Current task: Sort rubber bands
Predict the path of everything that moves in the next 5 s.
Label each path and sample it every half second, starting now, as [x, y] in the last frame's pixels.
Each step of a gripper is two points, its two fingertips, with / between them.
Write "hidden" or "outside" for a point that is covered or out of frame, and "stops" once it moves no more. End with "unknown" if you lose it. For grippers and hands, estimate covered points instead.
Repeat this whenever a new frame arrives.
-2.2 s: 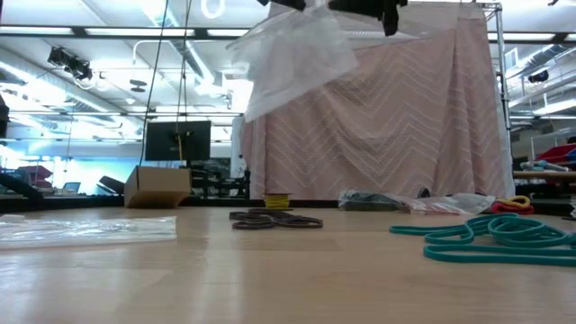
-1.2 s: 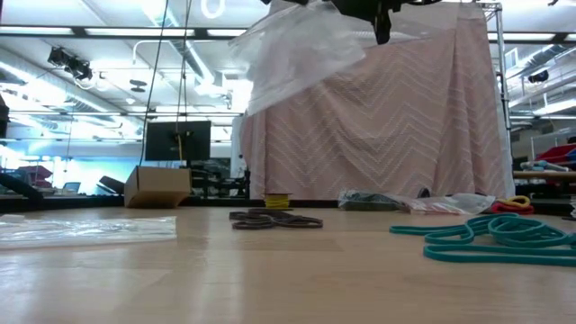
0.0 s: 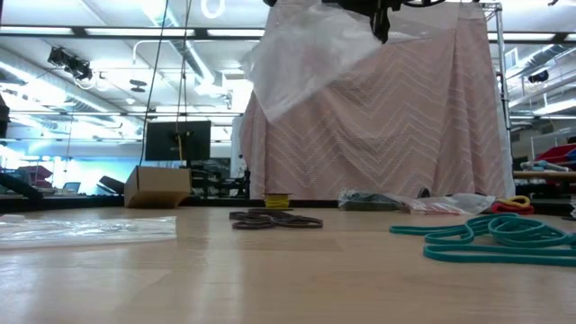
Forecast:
clear plastic zip bag: [306, 52] [324, 51] [341, 50] [355, 49] [352, 48] [351, 47] [352, 47] [354, 45] [356, 45] [352, 55] [346, 69]
robot's left gripper: outside [319, 8]/outside [309, 10]/[308, 6] [308, 16]/[306, 4] [315, 13]/outside [315, 3]/outside [315, 2]/outside [317, 0]/outside outside [316, 3]/outside [314, 19]/[313, 16]
robot's right gripper: [322, 0]/[322, 0] [323, 1]/[323, 1] [323, 5]/[323, 5] outside outside outside outside outside outside outside outside

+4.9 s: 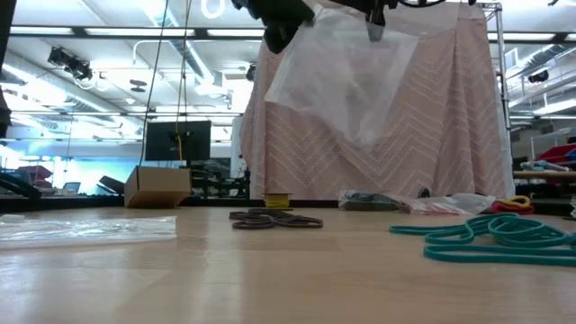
clear plastic zip bag: [343, 74] [356, 52] [357, 53] [358, 53] [341, 80] [349, 72] [356, 66] [352, 65] [356, 62] [360, 64] [356, 70]
robot's left gripper: [312, 23]/[311, 20] [322, 2]/outside [324, 2]/outside [324, 3]/outside [319, 29]/[319, 24] [324, 15]/[323, 9] [326, 11]/[326, 5] [326, 3]/outside [325, 9]/[324, 3] [328, 20]/[328, 15] [321, 30]/[320, 25]
robot's right gripper: outside outside outside outside outside outside/[322, 4] [323, 6]/[323, 6] [322, 1]/[322, 1] [321, 1]/[321, 1] outside outside

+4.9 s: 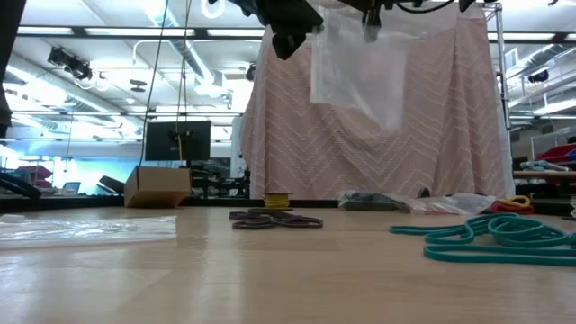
clear plastic zip bag: [358, 70] [347, 71] [306, 100] [293, 110] [285, 115] [284, 116] [287, 115] [284, 116] [284, 117] [290, 119] [310, 104]
robot's left gripper: [321, 29]/[320, 24] [315, 24]/[314, 18] [280, 57]/[277, 54] [272, 60]/[269, 56] [271, 59]/[269, 55] [272, 56]/[270, 53] [279, 53]/[277, 49] [280, 53]/[277, 47] [273, 63]/[272, 59] [275, 64]/[273, 60] [292, 47]/[290, 42]
robot's right gripper: outside outside/[322, 2] outside/[300, 10] [264, 27]/[264, 38] [280, 38]/[280, 41] [281, 47]/[281, 48] [283, 49]/[283, 49] [282, 47]/[282, 47] [284, 31]/[284, 31] [295, 23]/[295, 25] [295, 22]/[294, 34]

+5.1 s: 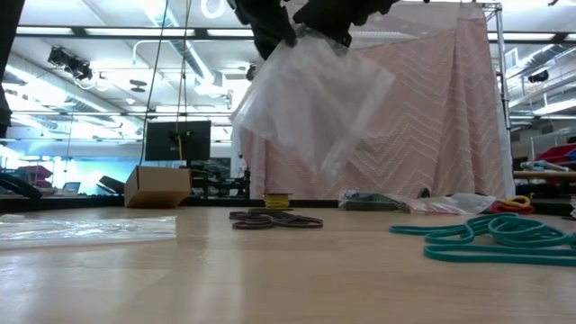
clear plastic zip bag: [313, 102] [311, 114] [300, 123] [329, 144] [301, 202] [301, 219] [301, 219] [300, 219] [289, 219] [313, 213] [333, 169]
robot's left gripper: [293, 44]/[291, 39] [290, 54]/[289, 51] [275, 68]/[273, 65] [318, 77]/[317, 76] [255, 186]/[239, 171] [285, 96]/[278, 73] [266, 63]/[268, 39] [267, 60]/[268, 35] [266, 62]/[267, 38] [264, 63]/[263, 40] [254, 103]/[256, 82]
robot's right gripper: [295, 23]/[294, 34] [295, 12]/[295, 12] [295, 27]/[295, 27] [340, 92]/[340, 92] [357, 126]/[357, 134] [343, 144]/[346, 156] [345, 172]/[348, 183] [319, 205]/[324, 217] [317, 192]/[317, 192] [345, 173]/[345, 173] [330, 113]/[330, 113]

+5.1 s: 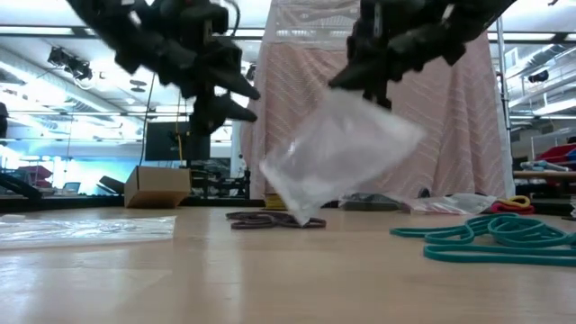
clear plastic zip bag: [337, 153] [345, 72] [316, 16] [366, 98] [419, 187] [436, 218] [418, 214] [371, 205] [339, 181] [368, 102] [391, 48]
teal rubber bands: [491, 239] [491, 239] [491, 239] [491, 239] [487, 240] [481, 242] stops
robot's left gripper: [255, 117]/[258, 96] [270, 123]/[271, 100] [304, 88]/[299, 63] [335, 6]/outside [345, 12]/outside outside outside [269, 1]/outside [272, 18]/[273, 11] [249, 82]/[249, 70] [264, 80]/[264, 50]
robot's right gripper: [329, 88]/[329, 88] [323, 4]/[323, 4] outside outside outside [423, 130]/[425, 138] [419, 197]/[420, 206] [425, 228]/[425, 229] [382, 110]/[382, 110] [366, 19]/[366, 19] outside

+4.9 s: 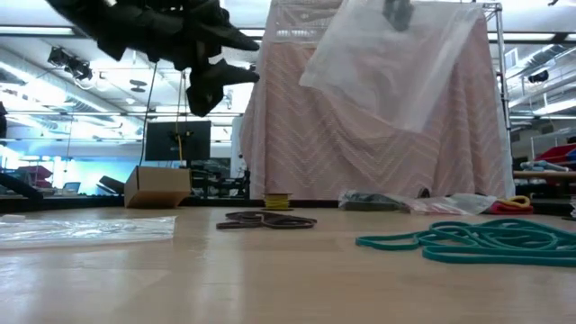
clear plastic zip bag: [393, 51] [380, 34] [378, 31] [376, 28] [376, 27] [380, 22] [365, 38] [319, 81] [286, 97] [269, 100] [272, 100]
robot's left gripper: [258, 79]/[258, 50] [292, 105]/[295, 79] [304, 75]/[305, 52] [304, 78]/[306, 57] [309, 57]/[310, 37] [311, 51]/[312, 40] [315, 42]/[315, 42] [270, 27]/[270, 27] [237, 62]/[237, 62] [249, 50]/[249, 50] [256, 59]/[256, 59]
robot's right gripper: outside outside outside outside outside outside outside outside [305, 31]/[305, 33] [297, 52]/[297, 52] [297, 55]/[297, 55]

